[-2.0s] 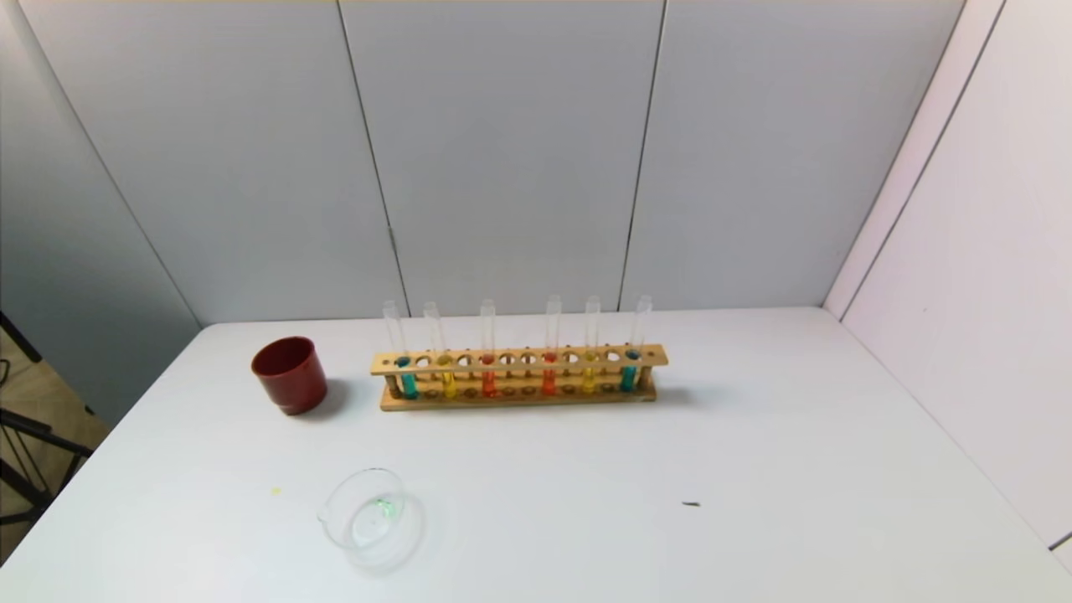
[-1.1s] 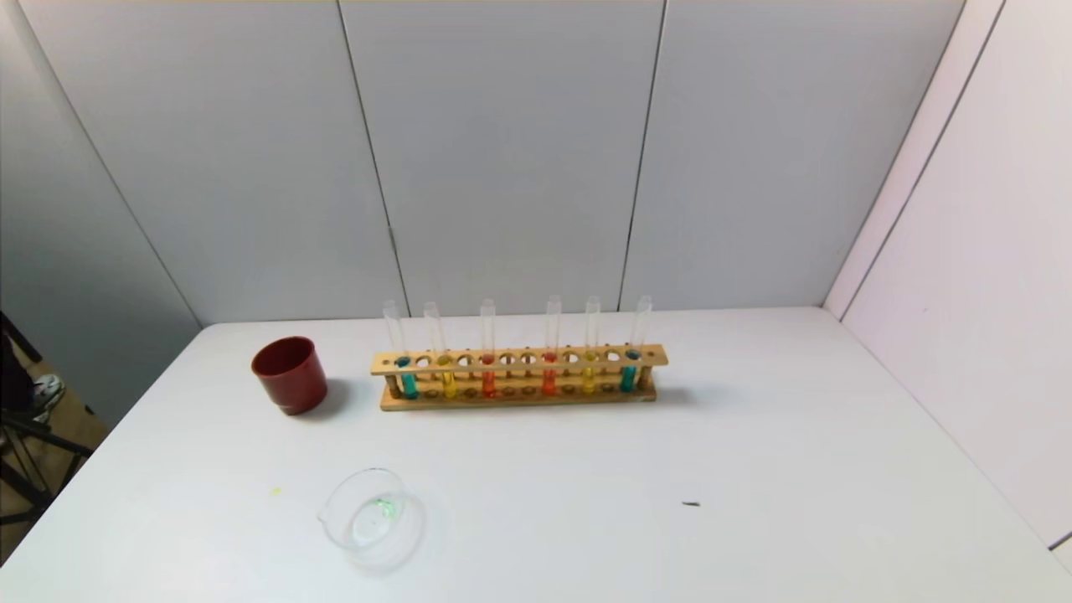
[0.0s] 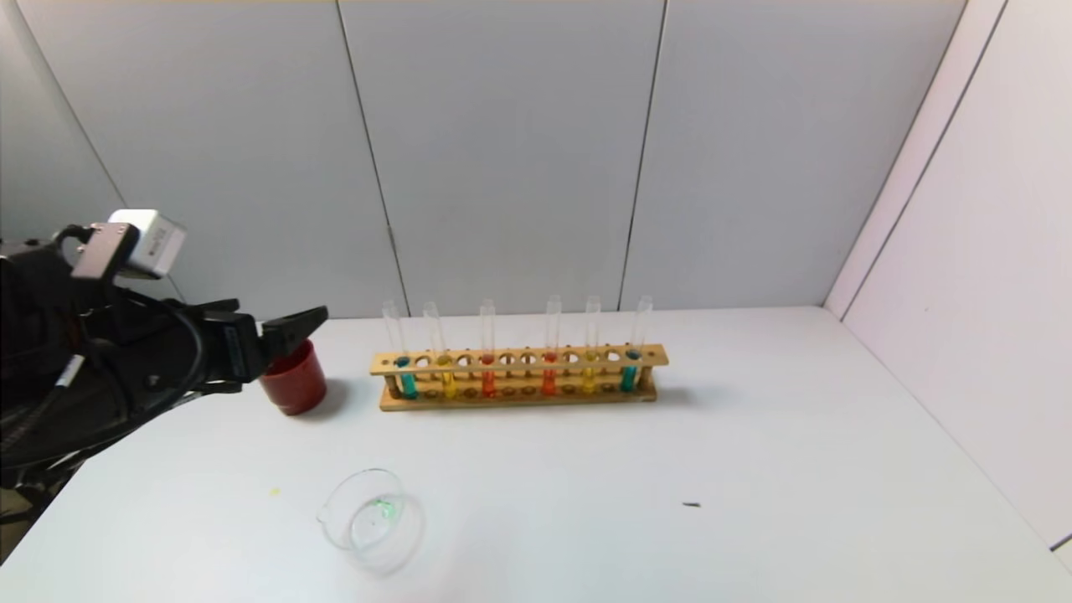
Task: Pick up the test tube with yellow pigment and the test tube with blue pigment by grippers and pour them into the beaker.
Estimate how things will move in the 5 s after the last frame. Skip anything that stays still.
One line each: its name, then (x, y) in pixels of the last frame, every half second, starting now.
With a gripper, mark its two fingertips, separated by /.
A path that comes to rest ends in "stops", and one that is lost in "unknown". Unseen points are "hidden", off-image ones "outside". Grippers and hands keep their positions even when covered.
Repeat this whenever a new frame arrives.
test tube with blue pigment: (400, 350) (400, 350) (400, 350) (400, 350) (400, 350) (397, 350) (395, 347) (386, 314) (372, 275) (329, 318) (286, 360)
robot's left gripper: (239, 310)/(318, 315) (317, 329)/(387, 337) (337, 343)/(403, 351) (348, 331)/(412, 338) (355, 326)/(413, 333) (382, 330)/(396, 332) (385, 324)/(394, 325) (377, 295)/(387, 297) (363, 246)/(374, 247) (335, 225)/(347, 226) (294, 261)/(307, 264)

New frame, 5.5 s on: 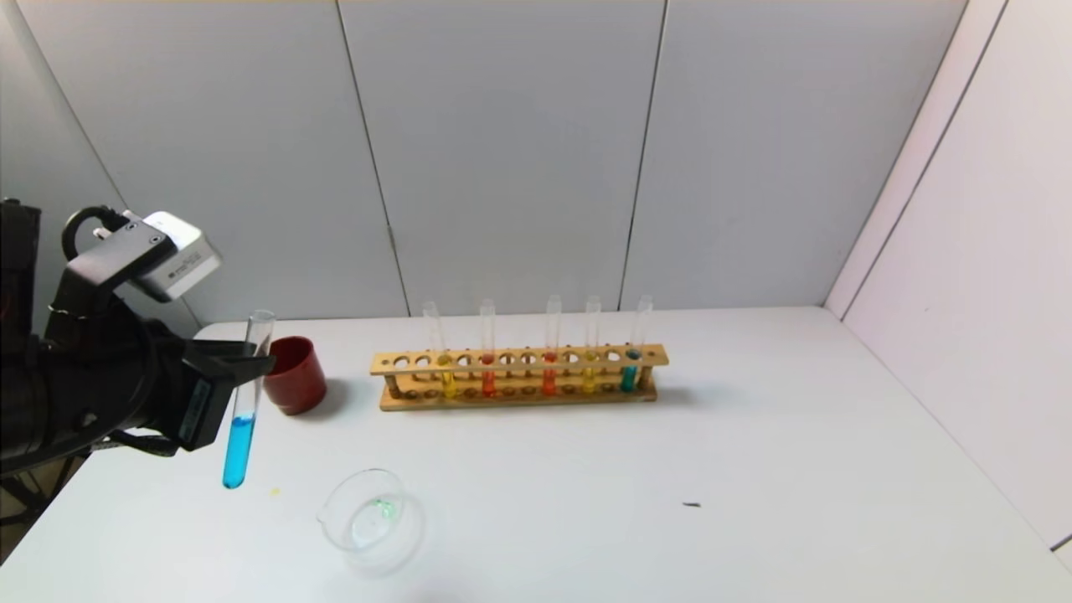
test tube with blue pigment: (246, 400) (237, 449) (227, 498) (224, 535) (232, 546) (238, 554) (239, 554) (239, 553) (239, 551) (238, 546) (231, 541)
robot's left gripper: (256, 351)/(268, 358) (251, 439)/(261, 448) (256, 479)/(265, 489) (278, 491)/(286, 502) (296, 509)/(303, 520) (288, 511)/(294, 524) (299, 509)/(305, 521) (300, 512)/(304, 525) (293, 516)/(297, 529) stops

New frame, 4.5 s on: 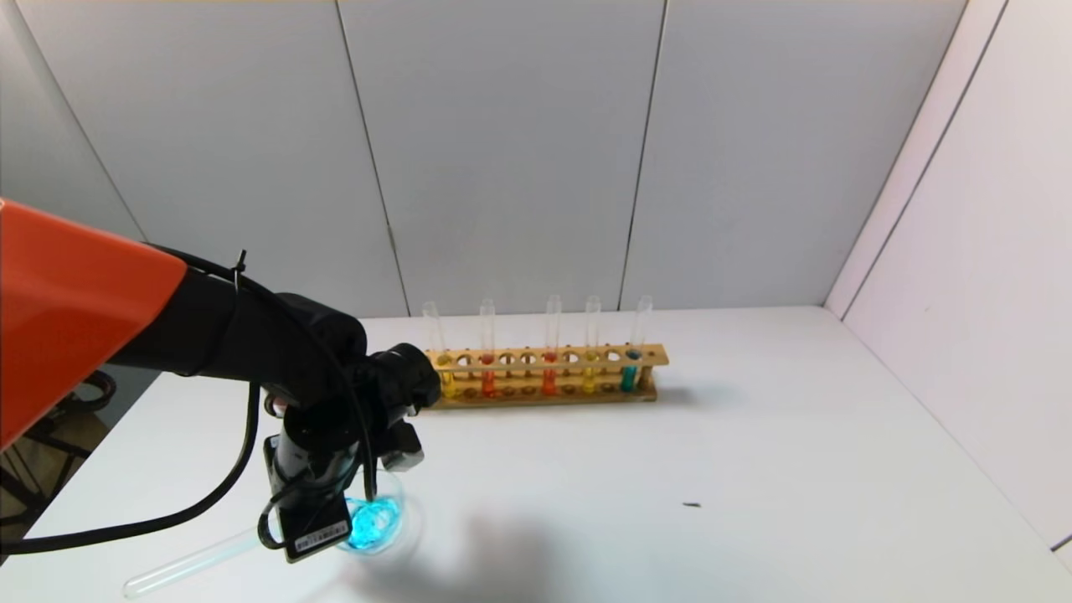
test tube with blue pigment: (238, 546) (232, 541) (240, 541) (244, 538) (249, 542) (250, 529) (243, 433) (247, 373) (256, 334) (264, 294) (275, 313)
robot's left gripper: (299, 513)/(302, 526) (293, 515)/(295, 528) (301, 518)/(303, 532) (305, 517)/(306, 532) (310, 519)/(311, 533) (319, 499)/(324, 513) (286, 391)/(297, 399) (254, 271)/(268, 273) (247, 239)/(260, 238) (256, 250)/(268, 250) (265, 268)/(276, 267)

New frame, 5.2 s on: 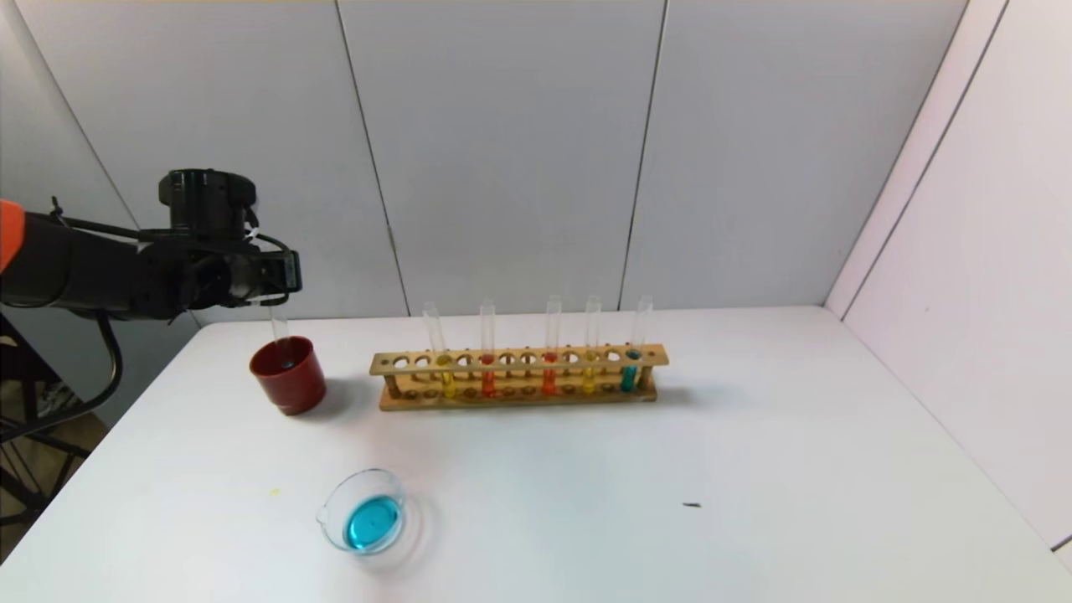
test tube with blue pigment: (280, 322) (284, 342) (287, 345) (289, 347) (290, 348) (290, 348) hidden (290, 348) stops
robot's left gripper: (269, 275)/(280, 274) (276, 300)/(286, 299) (280, 323)/(291, 322) (267, 329)/(304, 325) (248, 321)/(322, 314) (265, 322)/(346, 319) (322, 332)/(406, 331) (373, 336)/(452, 336) (399, 328)/(472, 328) (402, 319)/(471, 319) (407, 322)/(469, 322)

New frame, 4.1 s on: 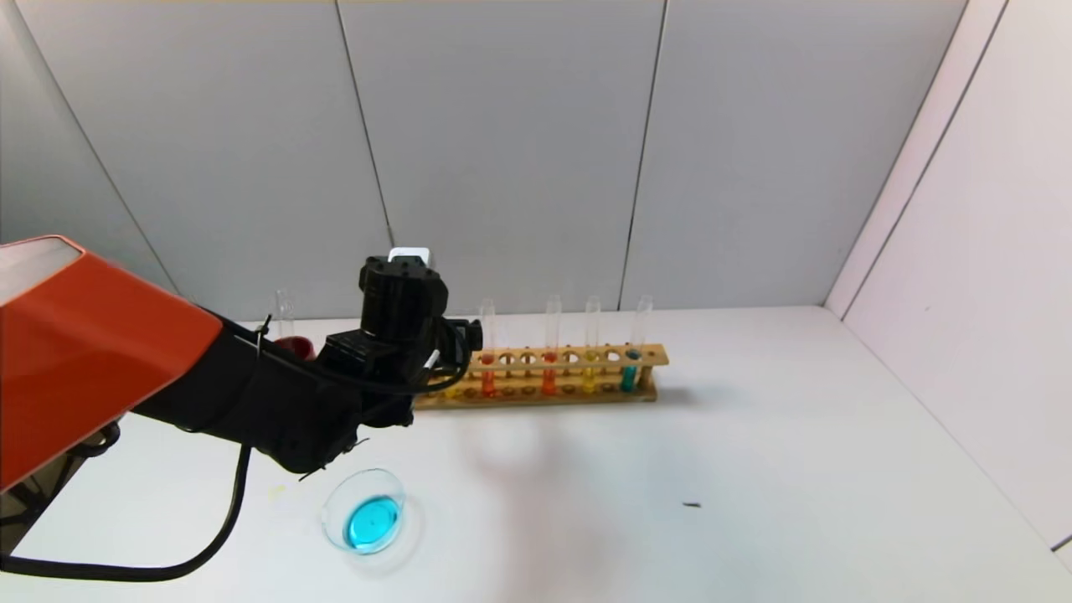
test tube with yellow pigment: (440, 350) (440, 350) (440, 349) (440, 347) (438, 334) (434, 318) (396, 313) (341, 317) (280, 341) (229, 415) (219, 483)
robot's left gripper: (402, 325)/(474, 326) (402, 319)/(471, 319) (408, 322)/(467, 322) (432, 322)/(444, 322) (431, 318)/(442, 318) (426, 294)/(438, 294) (420, 263)/(432, 263) (398, 233)/(411, 235) (287, 288)/(302, 294) (255, 364)/(268, 374) (257, 438)/(266, 450)

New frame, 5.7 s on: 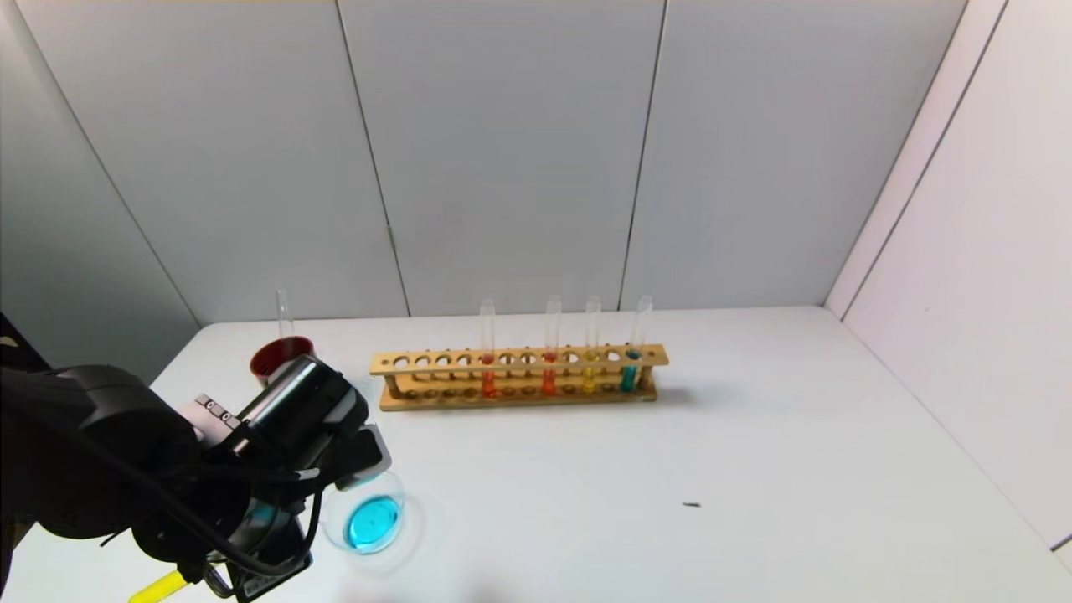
test tube with yellow pigment: (233, 544) (249, 547) (254, 539) (245, 535) (238, 532) (234, 528) (233, 519) (245, 509) (260, 501) (269, 498) (273, 499)
robot's left gripper: (280, 511)/(286, 525) (297, 521)/(301, 536) (306, 513)/(309, 528) (302, 507)/(304, 522) (296, 509)/(298, 523) (295, 508)/(295, 523) (291, 503)/(292, 518) (307, 498)/(306, 513) stops

